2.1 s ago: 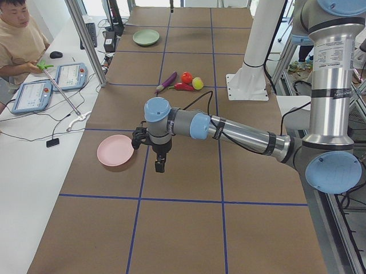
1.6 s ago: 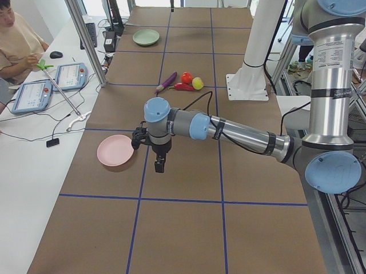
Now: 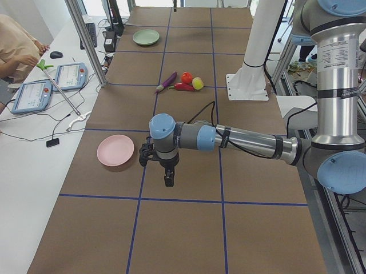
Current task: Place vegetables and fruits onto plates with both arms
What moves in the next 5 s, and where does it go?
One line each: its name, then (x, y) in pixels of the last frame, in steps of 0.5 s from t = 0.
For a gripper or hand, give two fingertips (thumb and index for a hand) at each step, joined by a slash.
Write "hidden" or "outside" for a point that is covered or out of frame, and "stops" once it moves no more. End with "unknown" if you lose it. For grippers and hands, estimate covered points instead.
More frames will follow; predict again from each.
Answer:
purple eggplant: (167, 82) (167, 82) (167, 82) (167, 82) (167, 82) (167, 82) (167, 82) (167, 82) (166, 82) (165, 81) (156, 91)
hand on the left: (36, 58)/(38, 63) (40, 56)/(43, 60) (44, 54)/(49, 57) stops
robot's left gripper: (171, 184)/(173, 165) (170, 180)/(172, 161) (168, 154)/(170, 137) (176, 121)/(173, 107) (176, 96)/(171, 86) (172, 87)/(166, 79) (167, 87)/(160, 79) (166, 87)/(159, 80) (167, 90)/(160, 83) (165, 89)/(160, 84) (156, 79)/(153, 76)
robot's right gripper: (176, 13)/(175, 8) (179, 14)/(177, 10) (180, 17)/(179, 14) (180, 23)/(179, 20) (181, 35)/(181, 33) (181, 42)/(182, 39) stops

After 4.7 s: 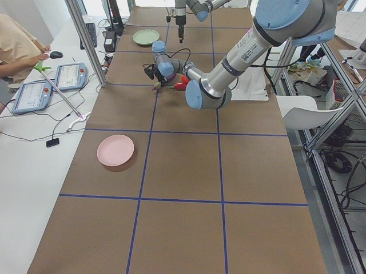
purple eggplant: (165, 81) (151, 96) (138, 112) (124, 130) (112, 147) (111, 153) (112, 155) stops
robot's left gripper: (163, 86)/(160, 83) (152, 79)/(149, 76) (136, 107)/(134, 103) (120, 144)/(118, 139) (107, 154)/(104, 151) (106, 156)/(100, 150) (105, 156)/(96, 145) (103, 149)/(94, 138) stops
robot's right gripper: (182, 44)/(183, 41) (181, 46)/(182, 43) (181, 52)/(184, 49) (183, 56)/(186, 53) (184, 57)/(186, 54) (184, 58)/(187, 54) (187, 62)/(190, 59) (190, 70)/(193, 66) (189, 76)/(191, 71) (187, 79)/(189, 74) (186, 81)/(188, 76)

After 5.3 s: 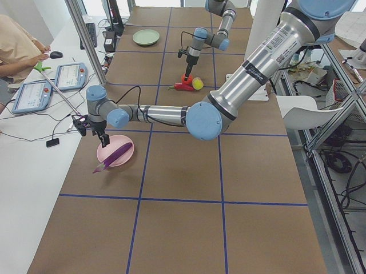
red chili pepper: (183, 87) (183, 87) (183, 87) (183, 87) (183, 87) (183, 87) (183, 87) (182, 87) (169, 92) (157, 96) (145, 100)
round red fruit: (187, 79) (185, 74) (166, 56) (158, 47) (152, 38) (147, 31) (148, 32) (150, 34) (151, 35) stops
hand on the right: (45, 50)/(50, 49) (45, 50)/(50, 49) (45, 50)/(50, 49) (31, 35)/(34, 33) (17, 19)/(17, 16) (4, 6)/(2, 1) (1, 5)/(0, 1) stops
robot's left gripper: (104, 146)/(95, 135) (112, 125)/(104, 114) (146, 97)/(139, 88) (169, 85)/(165, 76) (173, 89)/(175, 80) (176, 89)/(178, 80) (177, 89)/(179, 81) (178, 88)/(180, 83) (178, 85)/(178, 82) (164, 84)/(165, 81) (142, 101)/(142, 97)
robot's right gripper: (186, 81)/(187, 76) (183, 75)/(185, 72) (163, 57)/(166, 54) (147, 45)/(151, 40) (143, 33)/(146, 28) (145, 34)/(148, 28) (146, 36)/(149, 30) (147, 37)/(151, 30) (146, 36)/(149, 29) (145, 37)/(148, 30) (148, 41)/(152, 36)

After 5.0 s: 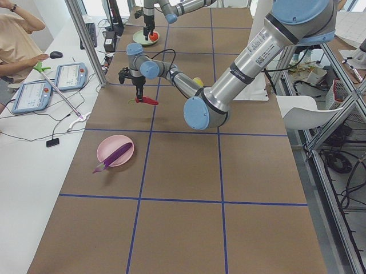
red chili pepper: (145, 100) (131, 118) (116, 136) (106, 150) (109, 151) stops
robot's left gripper: (142, 101)/(142, 97) (119, 125)/(117, 121) (107, 142)/(103, 139) (103, 151)/(97, 146) (104, 143)/(93, 133) (107, 142)/(96, 132) stops
robot's right gripper: (148, 41)/(152, 36) (157, 48)/(162, 45) (163, 50)/(169, 47) (171, 55)/(176, 52) (187, 70)/(192, 66) (194, 79)/(199, 75) (196, 82)/(201, 78) (197, 84)/(202, 80) (197, 85)/(202, 81) (197, 85)/(202, 82) (192, 78)/(197, 76)

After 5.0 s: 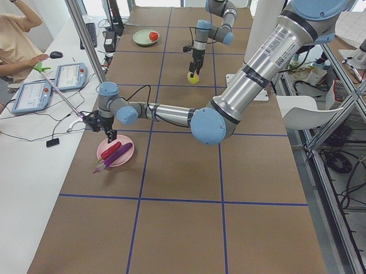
yellow peach: (193, 78) (171, 58) (156, 41) (148, 32) (146, 29) (145, 29) (143, 31) stops
robot's left gripper: (109, 142)/(99, 132) (115, 131)/(105, 120) (133, 133)/(125, 121) (142, 146)/(142, 131) (141, 147)/(142, 132) (146, 148)/(147, 132) (154, 150)/(156, 134) (168, 154)/(170, 137) (171, 165)/(175, 148) (170, 179)/(174, 160) (172, 185)/(175, 165)
robot's right gripper: (192, 78)/(197, 76) (171, 60)/(176, 57) (154, 41)/(158, 37) (150, 32)/(153, 27) (146, 31)/(149, 26) (146, 32)/(149, 26) (147, 28)/(151, 23) (159, 19)/(163, 15) (175, 13)/(177, 9) (183, 12)/(184, 7) (185, 9)/(185, 5)

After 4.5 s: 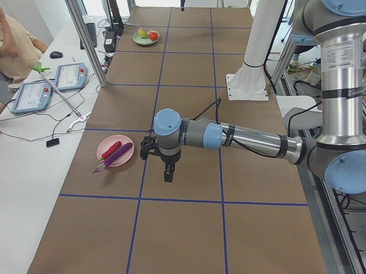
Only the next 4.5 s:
robot's right gripper: (183, 12)/(184, 7) (185, 10)/(185, 5) (184, 9)/(184, 5) (181, 11)/(181, 6) (180, 11)/(180, 7) (180, 11)/(180, 7) (181, 12)/(181, 8) (185, 10)/(184, 6) (185, 6)/(185, 2) (186, 5)/(186, 1)

